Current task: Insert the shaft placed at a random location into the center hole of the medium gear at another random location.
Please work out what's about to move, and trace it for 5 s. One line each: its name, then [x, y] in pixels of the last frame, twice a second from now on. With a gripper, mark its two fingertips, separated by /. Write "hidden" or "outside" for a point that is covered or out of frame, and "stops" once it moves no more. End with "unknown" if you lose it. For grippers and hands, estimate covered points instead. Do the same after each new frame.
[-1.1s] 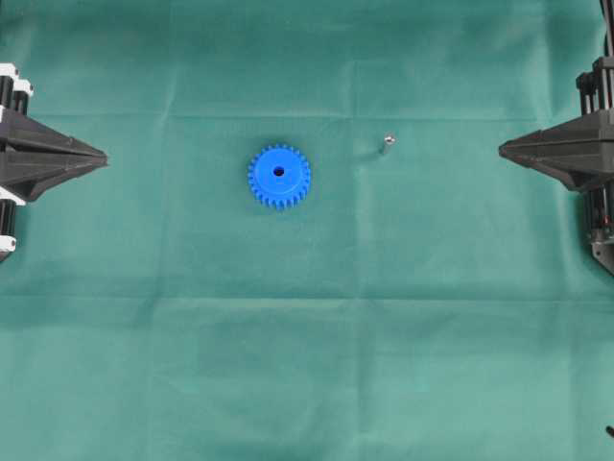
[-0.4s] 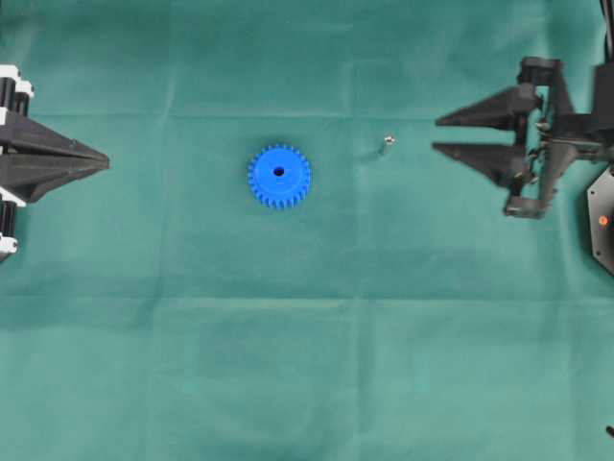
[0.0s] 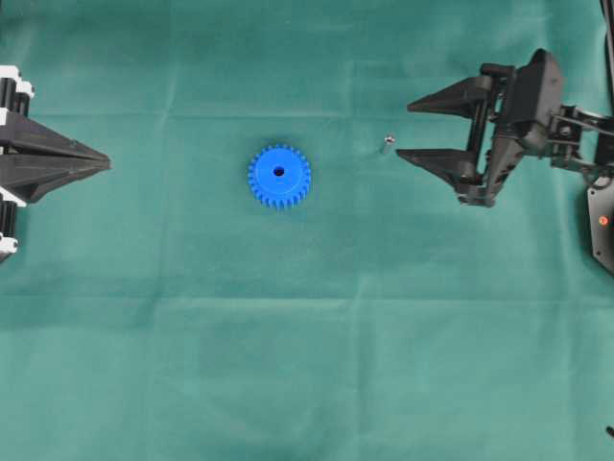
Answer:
small metal shaft: [388, 145] [388, 145] [388, 145] [387, 144] [386, 140] [386, 134] [365, 137] [310, 151] [282, 155] [274, 156] [275, 161]
right gripper: [407, 108]/[396, 152] [392, 115]/[380, 157] [385, 119]/[373, 154] [381, 127]/[375, 146] [379, 127]/[376, 139] [379, 120]/[376, 133] [357, 123]/[354, 135] [300, 137]/[297, 150] [272, 141]/[269, 154] [264, 142]/[261, 155] [265, 148]/[262, 161]

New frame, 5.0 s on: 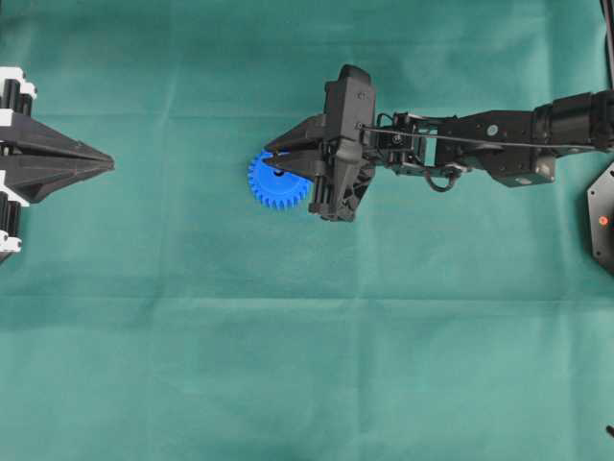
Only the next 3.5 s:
small metal shaft: [275, 160] [276, 166] [278, 170] stops
right gripper: [265, 148]/[262, 160] [266, 154]/[263, 167] [267, 159]/[264, 171] [268, 159]/[265, 174] [269, 156]/[264, 177] [266, 140]/[258, 184] [267, 130]/[258, 178] [303, 130]/[294, 179]

